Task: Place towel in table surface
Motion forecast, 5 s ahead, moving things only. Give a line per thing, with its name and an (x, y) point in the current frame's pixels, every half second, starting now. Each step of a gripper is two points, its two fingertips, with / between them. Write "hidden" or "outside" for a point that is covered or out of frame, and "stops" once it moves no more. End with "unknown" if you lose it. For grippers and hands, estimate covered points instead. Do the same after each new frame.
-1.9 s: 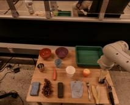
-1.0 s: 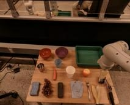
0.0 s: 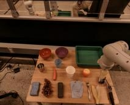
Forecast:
robot's right gripper: (102, 77)/(98, 62) (102, 77)/(98, 62) (102, 77)/(98, 62) (102, 77)/(98, 62) (101, 78)/(97, 63) (98, 81)/(94, 66) (95, 84)/(91, 69) (92, 89)/(87, 73) (87, 92)/(82, 77) (83, 94)/(78, 78) (83, 98)/(78, 82)

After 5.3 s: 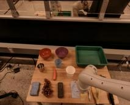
light blue-gray towel: (77, 89) (77, 89) (77, 89) (78, 89) (78, 90) (79, 88) (80, 84) (80, 85) (79, 85) (78, 86) (78, 87)
robot's right gripper: (82, 99)/(76, 84) (79, 98)/(73, 83) (78, 98)/(73, 83) (79, 97)/(75, 84) (78, 93)/(76, 87) (79, 89)/(78, 88) (79, 84)/(79, 83) (78, 82)/(78, 81) (78, 85)/(77, 84) (77, 88)/(77, 87) (77, 88)/(76, 87)

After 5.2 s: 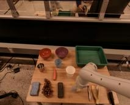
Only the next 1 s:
light blue-gray towel: (77, 88) (77, 88) (78, 91)
robot's right gripper: (77, 89)/(76, 87) (79, 94)/(75, 83) (80, 95)/(74, 81)

